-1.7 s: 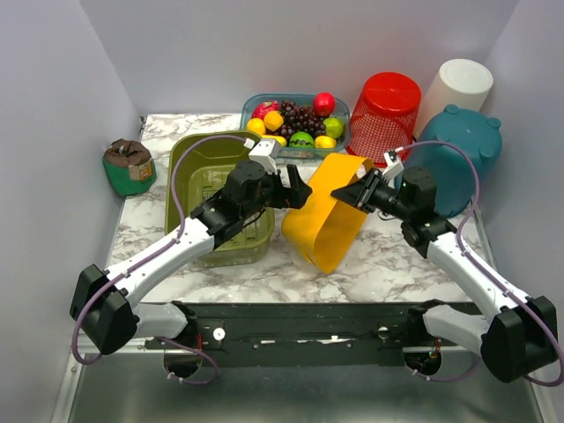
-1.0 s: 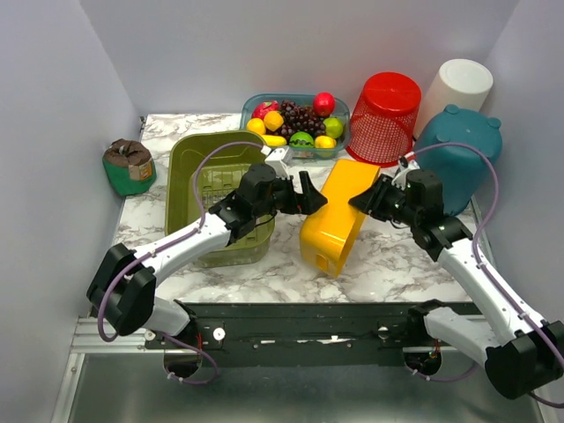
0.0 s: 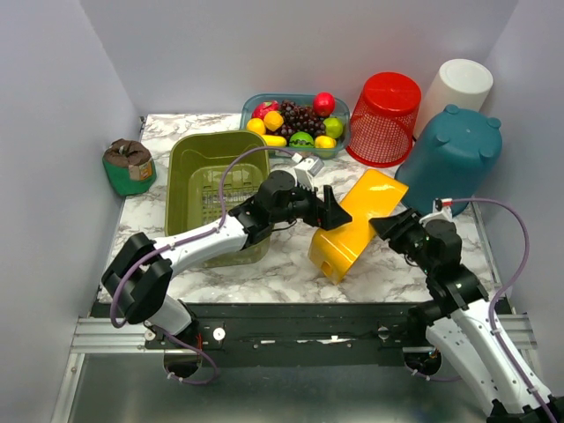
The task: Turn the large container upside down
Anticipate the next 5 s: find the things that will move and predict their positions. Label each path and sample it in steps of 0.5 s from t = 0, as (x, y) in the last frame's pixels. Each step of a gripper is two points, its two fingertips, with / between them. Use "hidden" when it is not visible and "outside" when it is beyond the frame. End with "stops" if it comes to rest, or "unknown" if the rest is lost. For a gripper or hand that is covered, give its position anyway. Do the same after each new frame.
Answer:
yellow plastic tub: (356, 224) (357, 224) (356, 224) (354, 224) (351, 225) (344, 216) (333, 209) (322, 205) (331, 214) (339, 221) (347, 227)
robot's left gripper: (334, 211)/(352, 218) (349, 206)/(366, 215) (361, 211)/(376, 222) (315, 171)/(339, 180) (323, 192)/(342, 194) (325, 187)/(340, 187) (283, 157)/(305, 160) (283, 175)/(305, 176) (291, 181)/(311, 182) (308, 188)/(327, 192) (324, 199)/(340, 205)
robot's right gripper: (372, 221)/(381, 229) (379, 222)/(392, 239) (403, 242)/(419, 261) (389, 216)/(405, 233) (363, 202)/(375, 217) (347, 195)/(347, 195) (320, 175)/(320, 175) (326, 181)/(327, 182) (338, 197)/(345, 202) (354, 213)/(367, 221) (362, 219)/(374, 230)

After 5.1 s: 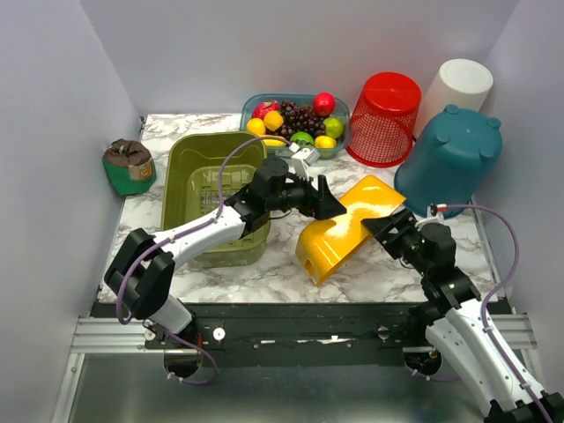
yellow plastic tub: (349, 228) (354, 230) (345, 224) (343, 223) (341, 221) (342, 221) (339, 219) (347, 227) (313, 218) (330, 210) (344, 207)
robot's left gripper: (331, 203)/(346, 209) (358, 214)/(369, 223) (379, 232)/(388, 240) (380, 212)/(391, 225) (275, 156)/(298, 161) (267, 163)/(290, 166) (266, 171)/(288, 173) (265, 171)/(287, 173) (264, 173)/(285, 175) (268, 174)/(289, 176) (277, 176)/(296, 177)
robot's right gripper: (365, 222)/(376, 235) (377, 228)/(386, 249) (387, 264)/(402, 288) (389, 230)/(406, 247) (347, 238)/(363, 244) (300, 251)/(323, 252) (299, 245)/(304, 245) (304, 235)/(304, 235) (285, 234)/(285, 234) (320, 231)/(320, 231) (342, 218)/(342, 218)

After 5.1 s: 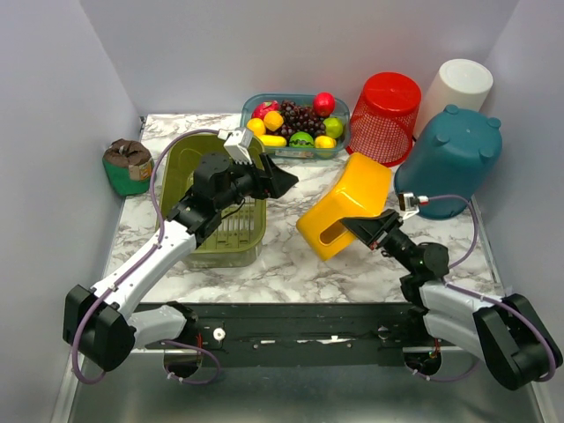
yellow plastic tub: (345, 206) (328, 205) (344, 211) (361, 223) (387, 241) (375, 221) (345, 180) (342, 182) (346, 203) (344, 207) (340, 206)
robot's left gripper: (278, 176)/(296, 177) (279, 175)/(297, 177) (298, 184)/(315, 188) (334, 189)/(348, 199) (347, 219)/(360, 230) (287, 174)/(306, 180) (257, 169)/(279, 173) (246, 168)/(268, 170) (248, 168)/(270, 169) (249, 168)/(271, 170) (278, 176)/(300, 184)
robot's right gripper: (342, 219)/(342, 219) (330, 197)/(330, 197) (351, 215)/(351, 215) (372, 218)/(366, 216) (388, 213)/(386, 216) (359, 179)/(363, 184) (302, 140)/(310, 140) (294, 188)/(301, 185) (290, 213)/(297, 209) (302, 190)/(322, 183) (365, 215)/(381, 228)

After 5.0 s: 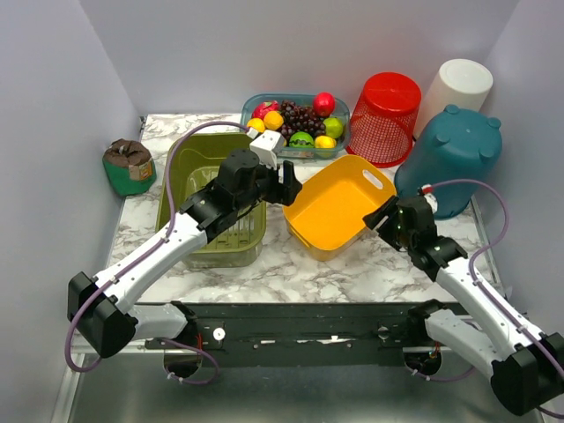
yellow plastic tub: (339, 206) (338, 203) (353, 177) (366, 190) (369, 196) (371, 202) (366, 204) (361, 206) stops
robot's left gripper: (278, 177)/(300, 184) (278, 177)/(300, 184) (279, 175)/(301, 182) (320, 182)/(337, 188) (316, 179)/(334, 185) (284, 167)/(303, 171) (277, 166)/(296, 169) (272, 165)/(291, 168) (270, 162)/(290, 163) (313, 185)/(338, 190) (329, 198)/(352, 201)
robot's right gripper: (365, 217)/(381, 230) (371, 222)/(371, 222) (395, 175)/(395, 175) (409, 177)/(409, 177) (414, 162)/(414, 162) (384, 171)/(384, 171) (365, 178)/(374, 173) (328, 187)/(350, 179) (342, 179)/(373, 178) (376, 191)/(401, 201) (366, 191)/(384, 200)

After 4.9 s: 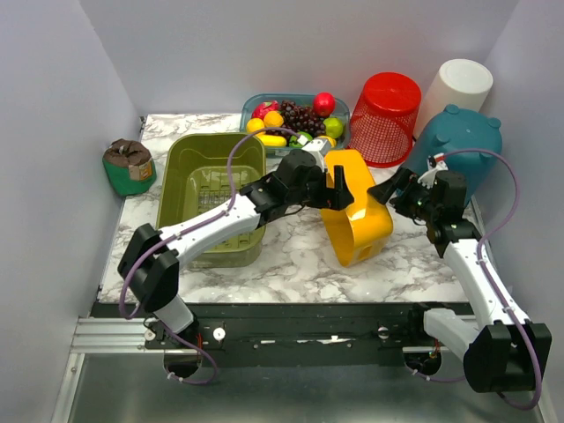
yellow plastic tub: (355, 207) (363, 201) (370, 195) (378, 189) (361, 182) (345, 183) (357, 208) (362, 218) stops
large olive green basket: (213, 199) (211, 199) (209, 199) (206, 199) (196, 200) (196, 200) (196, 200) (196, 200) (196, 200) (206, 198) (231, 191)
robot's left gripper: (327, 195)/(352, 199) (340, 202)/(345, 202) (359, 198)/(359, 198) (366, 198)/(366, 198) (346, 188)/(346, 188) (308, 183)/(317, 180) (282, 192)/(300, 191) (221, 175)/(250, 174) (234, 184)/(258, 189) (254, 189)/(254, 189) (260, 150)/(261, 150)
robot's right gripper: (370, 190)/(389, 200) (361, 195)/(377, 203) (369, 192)/(385, 199) (383, 178)/(403, 187) (370, 187)/(386, 195) (343, 182)/(356, 186) (336, 197)/(350, 203) (306, 199)/(320, 204) (316, 208)/(332, 214) (318, 206)/(335, 213) (320, 199)/(338, 206)

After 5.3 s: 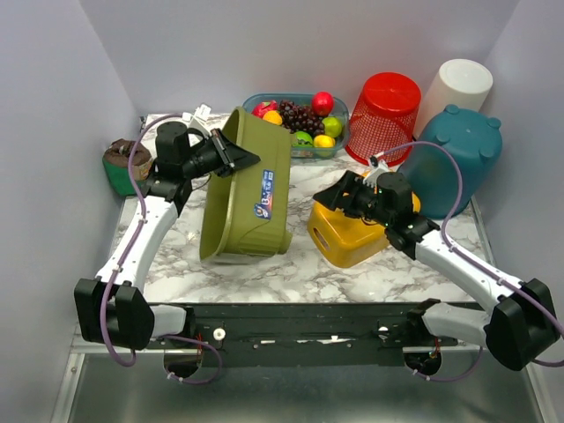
large olive green basket: (247, 188) (250, 189) (252, 190) (252, 192) (252, 197) (249, 192) (236, 194) (234, 200) (246, 202) stops
robot's left gripper: (259, 157)/(259, 157) (254, 162)/(255, 161) (249, 160)/(249, 160) (245, 160)/(245, 160) (241, 165)/(244, 164) (205, 167)/(230, 159) (163, 151)/(195, 141) (151, 154)/(184, 142) (153, 150)/(186, 140) (166, 151)/(198, 143) (168, 151)/(200, 143)
robot's right gripper: (314, 196)/(331, 202) (291, 219)/(299, 218) (281, 229)/(284, 228) (281, 234)/(284, 232) (282, 238)/(282, 238) (270, 212)/(270, 212) (237, 220)/(237, 220) (225, 239)/(225, 239) (229, 226)/(253, 210) (305, 180)/(332, 174) (339, 171)/(369, 168)

